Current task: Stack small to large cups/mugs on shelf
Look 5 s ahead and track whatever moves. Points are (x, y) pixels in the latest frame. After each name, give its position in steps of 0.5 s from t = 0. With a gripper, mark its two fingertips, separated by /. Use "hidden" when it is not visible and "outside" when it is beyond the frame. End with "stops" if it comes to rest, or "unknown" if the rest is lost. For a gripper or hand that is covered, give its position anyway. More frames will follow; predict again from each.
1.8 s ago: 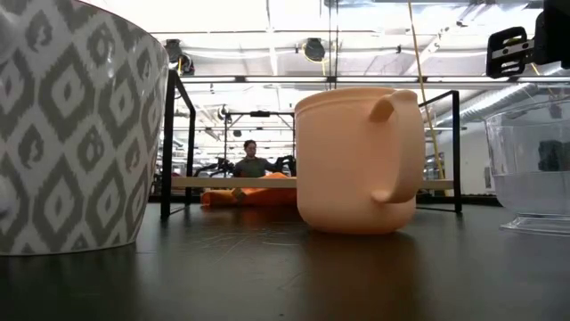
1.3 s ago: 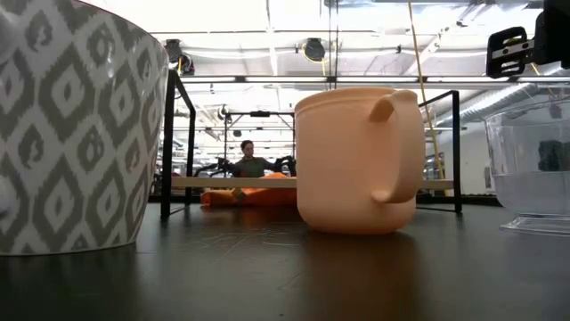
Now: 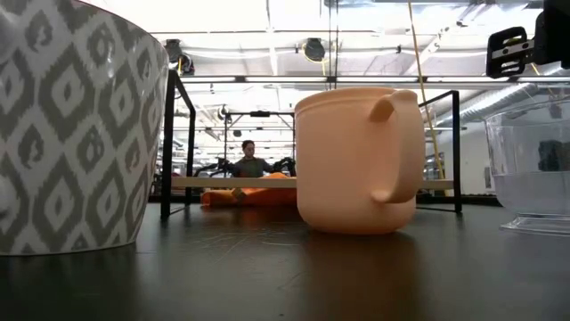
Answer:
black robot gripper: (540, 52)/(565, 52) (540, 51)/(565, 51) (533, 33)/(558, 33) (527, 16)/(552, 16) (493, 20)/(508, 20) (476, 29)/(483, 29) (489, 70)/(496, 70) (499, 81)/(506, 82) (496, 74)/(505, 75) (503, 95)/(533, 80) (501, 121)/(537, 106)

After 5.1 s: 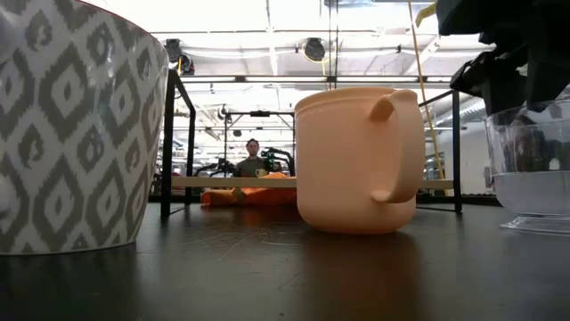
clear plastic cup: (550, 166) (550, 166) (550, 166) (550, 166) (551, 165) (556, 164) (558, 157) (512, 78) (485, 89) (426, 75) (364, 77)
black robot gripper: (501, 127)/(536, 111) (503, 136)/(539, 126) (511, 133)/(531, 127) (512, 134)/(530, 130) (506, 142)/(531, 137) (506, 147)/(522, 145) (503, 148)/(510, 150) (477, 71)/(484, 70) (467, 76)/(475, 76) (406, 55)/(414, 58) (360, 51)/(368, 55)

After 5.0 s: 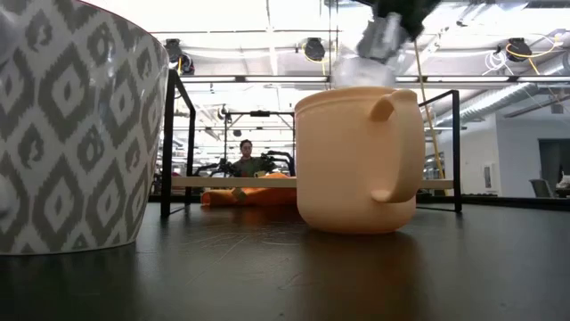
clear plastic cup: (364, 77) (335, 93) (305, 110) (283, 128) (271, 141) (277, 148) (270, 148) (264, 147) stops
black robot gripper: (360, 51)/(368, 55) (327, 77)/(334, 79) (294, 103)/(300, 103) (274, 119)/(280, 120) (264, 132)/(269, 132) (268, 140)/(273, 140) (261, 139)/(265, 140) (253, 139)/(258, 139) (248, 138)/(252, 139) (245, 139)/(250, 140) (245, 142)/(249, 144)

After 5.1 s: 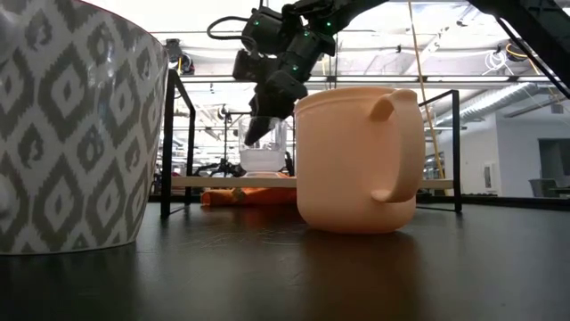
black robot gripper: (245, 143)/(249, 144) (244, 137)/(248, 139) (245, 131)/(248, 134) (248, 121)/(252, 124) (252, 112)/(256, 114) (273, 85)/(278, 88) (306, 48)/(311, 50) (334, 48)/(346, 54) (362, 59)/(382, 70) (394, 45)/(419, 54) (432, 46)/(460, 54)

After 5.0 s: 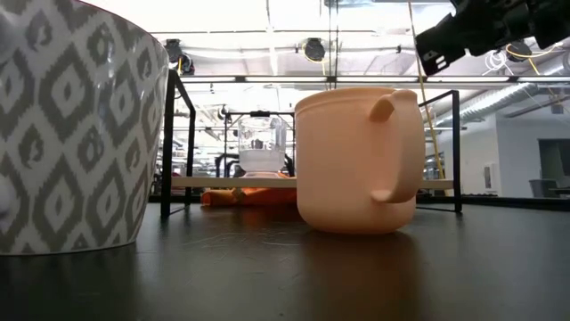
black robot gripper: (432, 46)/(460, 54) (451, 42)/(479, 47) (474, 56)/(502, 58) (495, 90)/(527, 91) (499, 102)/(531, 102) (498, 99)/(530, 100) (495, 91)/(526, 92) (494, 89)/(525, 91) (501, 66)/(535, 71) (510, 64)/(543, 68) (518, 68)/(548, 71)

